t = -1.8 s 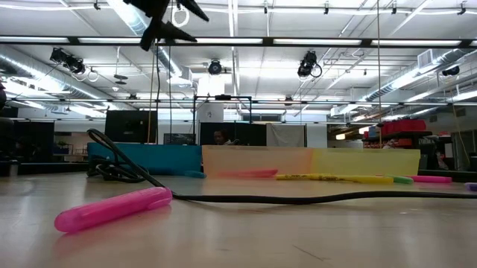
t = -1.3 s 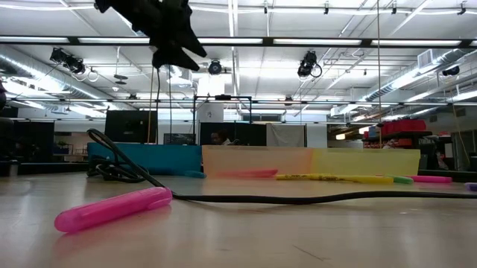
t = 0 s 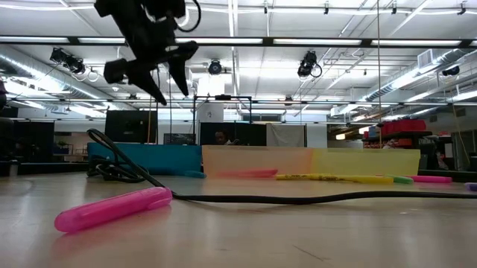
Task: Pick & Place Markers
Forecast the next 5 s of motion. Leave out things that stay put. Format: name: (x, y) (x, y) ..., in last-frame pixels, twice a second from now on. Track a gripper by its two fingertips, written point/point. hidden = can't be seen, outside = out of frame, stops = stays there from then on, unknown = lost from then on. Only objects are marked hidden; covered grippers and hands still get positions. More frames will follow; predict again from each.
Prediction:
blue marker: (192, 174) (192, 174) (192, 174) (192, 174) (192, 174) (191, 174) (191, 174) (188, 174) (215, 141) (243, 113) (259, 68)
robot's left gripper: (188, 95)/(167, 104) (201, 110)/(180, 117) (208, 125)/(186, 130) (210, 149)/(188, 153) (205, 171)/(182, 174) (200, 177)/(179, 179) (194, 178)/(180, 179) (191, 178)/(189, 178) (228, 141)/(227, 141) (265, 106)/(265, 105) (280, 53)/(280, 51)

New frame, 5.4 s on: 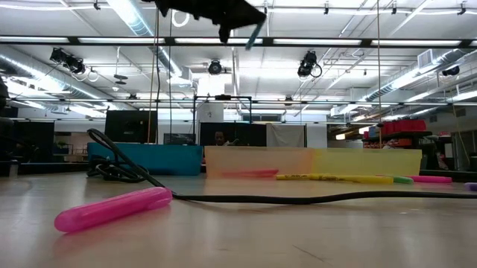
blue marker: (256, 32) hidden (283, 176) stops
thin yellow marker: (301, 177) (301, 177) (309, 177) stops
robot's left gripper: (266, 20)/(266, 18) outside outside outside outside outside outside outside outside stops
robot's right gripper: outside outside outside outside (267, 7)/(271, 21) (282, 43)/(284, 53) (280, 86)/(278, 91) (275, 116)/(273, 122) (280, 147)/(280, 150) (287, 172)/(287, 173) (290, 178)/(290, 178)

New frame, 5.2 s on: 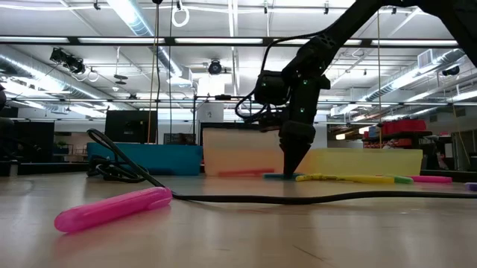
blue marker: (283, 176) (283, 176) (286, 171) (301, 146) (329, 122) (334, 112) (339, 113) (349, 100) (361, 102) (363, 115) (364, 134)
robot's right gripper: (289, 181)/(289, 180) (293, 182)/(292, 182) (292, 178)/(292, 178) (307, 146)/(307, 146) (338, 123)/(338, 123) (342, 114)/(342, 114) (344, 114)/(344, 114) (348, 98)/(348, 98) (364, 99)/(365, 99) (358, 119)/(358, 119) (367, 134)/(368, 134)

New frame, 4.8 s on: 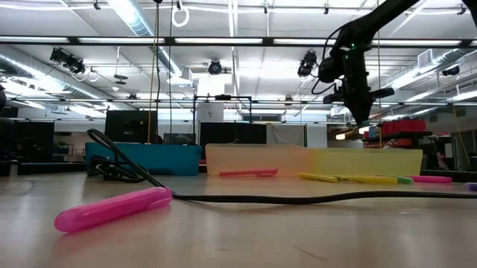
blue marker: (361, 126) (370, 145) hidden hidden hidden hidden hidden hidden hidden hidden hidden
robot's right gripper: (362, 126)/(362, 126) (372, 147)/(372, 147) (377, 163)/(377, 163) (373, 164)/(381, 163) (370, 164)/(384, 162) (364, 153)/(377, 153) (344, 113)/(353, 114) (329, 96)/(335, 100) (321, 75)/(323, 84) outside/(262, 17) outside

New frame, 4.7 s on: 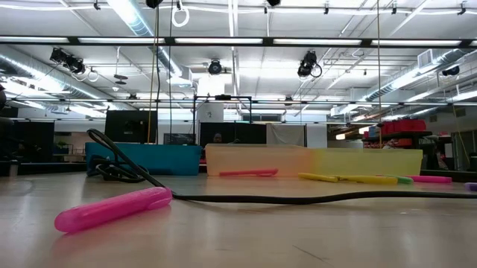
pink highlighter: (114, 209) (114, 209) (114, 209) (114, 209) (114, 209) (114, 209) (114, 209) (117, 210) (126, 210) (126, 209) (105, 172)
robot's left gripper: outside outside outside (164, 14)/outside (98, 28)/(151, 14) (109, 49)/(168, 40) (83, 124)/(154, 122) (83, 210)/(154, 219) (108, 226)/(147, 230) (127, 227)/(139, 228) (110, 187)/(117, 188)

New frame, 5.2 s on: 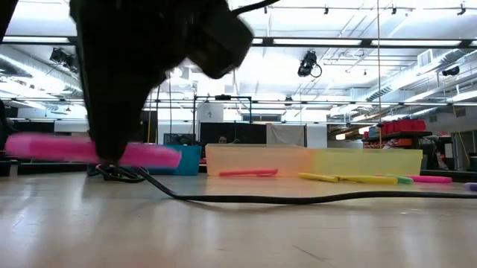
pink highlighter: (93, 150) (137, 112) (180, 73) (219, 32) (231, 2) hidden hidden hidden hidden hidden hidden
robot's left gripper: (101, 163)/(104, 162) (158, 90)/(154, 86) (224, 62)/(223, 60) (225, 34)/(225, 31) outside outside outside outside outside outside outside

